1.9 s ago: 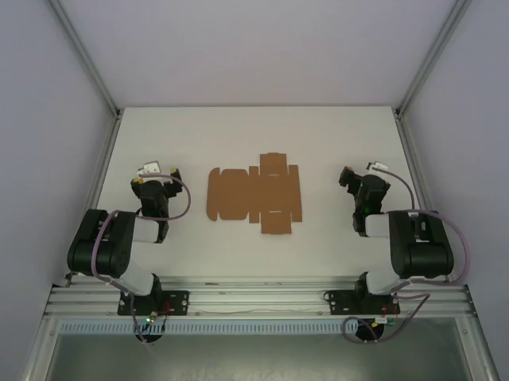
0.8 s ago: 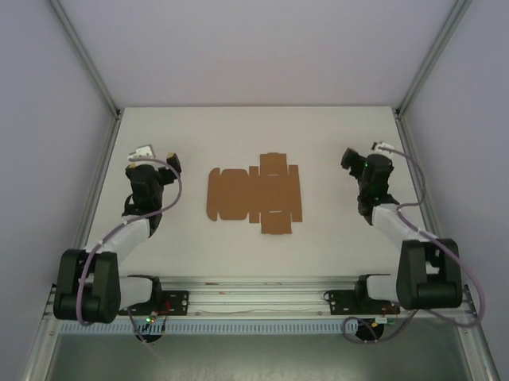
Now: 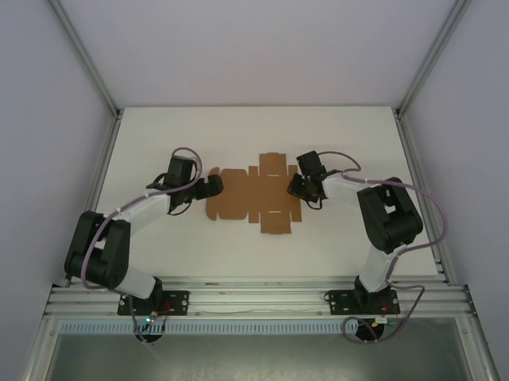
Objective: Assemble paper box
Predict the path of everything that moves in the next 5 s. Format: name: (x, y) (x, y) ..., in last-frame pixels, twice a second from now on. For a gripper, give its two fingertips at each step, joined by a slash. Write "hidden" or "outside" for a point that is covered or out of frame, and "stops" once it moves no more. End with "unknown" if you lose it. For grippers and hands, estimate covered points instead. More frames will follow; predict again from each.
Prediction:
brown cardboard box: (257, 194) (256, 192) (258, 188) (265, 171) (271, 153) (270, 148) (272, 163) (264, 186) (260, 210) stops
robot's left gripper: (197, 189)/(221, 184) (206, 193)/(227, 188) (226, 184)/(237, 182) (235, 175)/(236, 175) (234, 155)/(234, 155) (230, 152)/(230, 152) (206, 165)/(225, 163) (199, 177)/(221, 173) (222, 163)/(241, 159) (242, 168)/(258, 166) (249, 172)/(258, 170)
robot's right gripper: (286, 190)/(293, 191) (287, 188)/(292, 189) (286, 186)/(291, 187) (289, 186)/(301, 188) (307, 170)/(321, 168) (308, 170)/(311, 169) (305, 174)/(305, 174) (291, 179)/(291, 179) (277, 183)/(277, 183) (274, 176)/(274, 176) (274, 176)/(274, 176)

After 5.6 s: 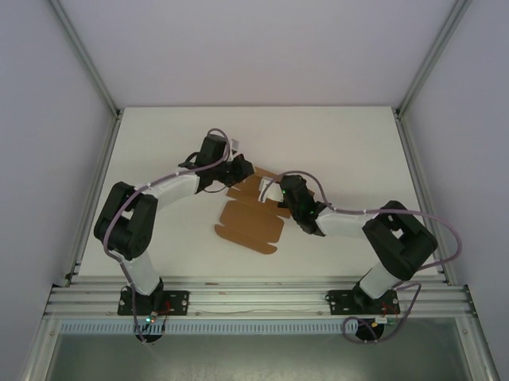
brown cardboard box: (259, 208) (256, 198) (255, 199) (253, 200) (253, 200) (255, 201) (259, 202) (263, 203) stops
robot's left gripper: (257, 171)/(257, 171) (212, 175)/(233, 169) (197, 191)/(218, 187) (214, 186)/(230, 184) (236, 189)/(241, 189) (241, 186)/(241, 186) (240, 193)/(241, 192) (208, 187)/(230, 180) (201, 163)/(223, 157) (225, 188)/(238, 187) (232, 190)/(244, 192)

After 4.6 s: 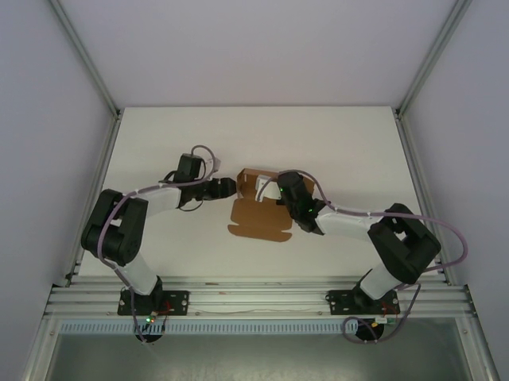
brown cardboard box: (266, 202) (266, 206) (262, 208) stops
robot's left gripper: (227, 189)/(239, 188) (233, 190)/(245, 193) (234, 187)/(245, 192) (240, 187)/(245, 190) (244, 183)/(245, 183) (244, 180)/(245, 180) (241, 183)/(248, 184) (243, 180)/(244, 180) (239, 182)/(242, 182) (235, 181)/(247, 183) (244, 183)/(244, 183)

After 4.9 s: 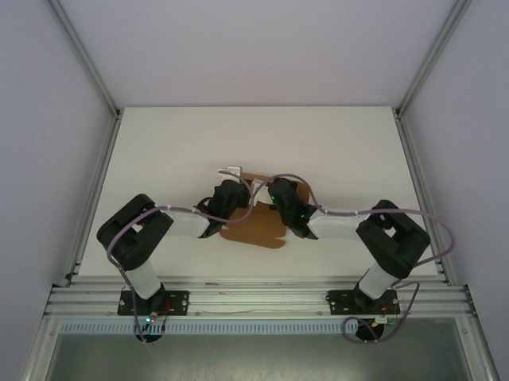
brown cardboard box: (259, 208) (259, 207) (261, 210) (263, 213) (262, 212) (262, 204) (260, 202) (258, 202) (266, 193) stops
robot's right gripper: (270, 180)/(270, 180) (269, 185)/(282, 158) (267, 151)/(290, 131) (258, 176)/(275, 154) (257, 179)/(274, 157) (272, 169)/(296, 150) (293, 174)/(319, 157) (279, 184)/(301, 166) (274, 165)/(301, 154) (286, 168)/(316, 161) (316, 189)/(346, 185)

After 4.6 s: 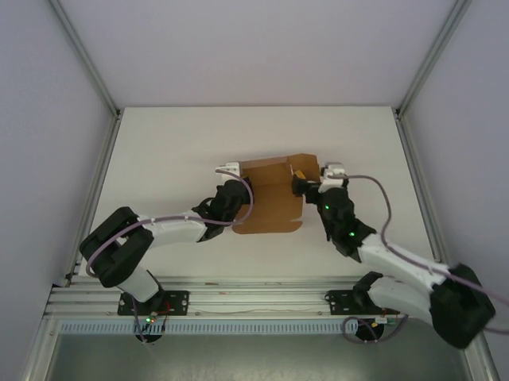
robot's left gripper: (248, 177)/(248, 177) (245, 173)/(246, 173) (245, 172)/(246, 173) (245, 173)/(245, 173) (244, 173)/(245, 173) (243, 172)/(244, 173) (242, 171)/(242, 171) (241, 170)/(242, 170) (241, 169)/(242, 169) (242, 176)/(243, 176) (244, 174)/(244, 174)
robot's right gripper: (294, 175)/(324, 167) (313, 193)/(342, 189) (302, 184)/(330, 179) (291, 181)/(317, 174) (296, 181)/(323, 172) (284, 183)/(307, 175) (278, 179)/(288, 180) (280, 180)/(283, 181) (289, 180)/(299, 180) (330, 164)/(355, 166) (300, 182)/(312, 173)

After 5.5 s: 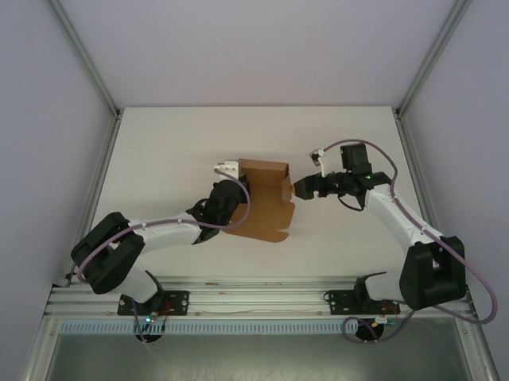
brown cardboard box: (260, 198) (262, 198) (265, 197) (270, 195) (275, 190) (276, 190) (270, 193) (258, 202) (253, 206) (257, 202) (259, 202)
robot's left gripper: (245, 174)/(246, 174) (245, 175)/(246, 175) (247, 174)/(248, 174) (245, 175)/(245, 175) (249, 170)/(250, 170) (249, 172)/(250, 172) (249, 172)/(249, 172) (260, 163)/(261, 163) (252, 195)/(252, 195) (263, 185)/(263, 188) (268, 171)/(269, 191)
robot's right gripper: (290, 190)/(300, 180) (289, 194)/(296, 183) (279, 188)/(287, 179) (279, 178)/(283, 175) (288, 165)/(290, 165) (286, 169)/(293, 168) (276, 167)/(304, 160) (319, 168)/(350, 168) (325, 183)/(355, 185) stops

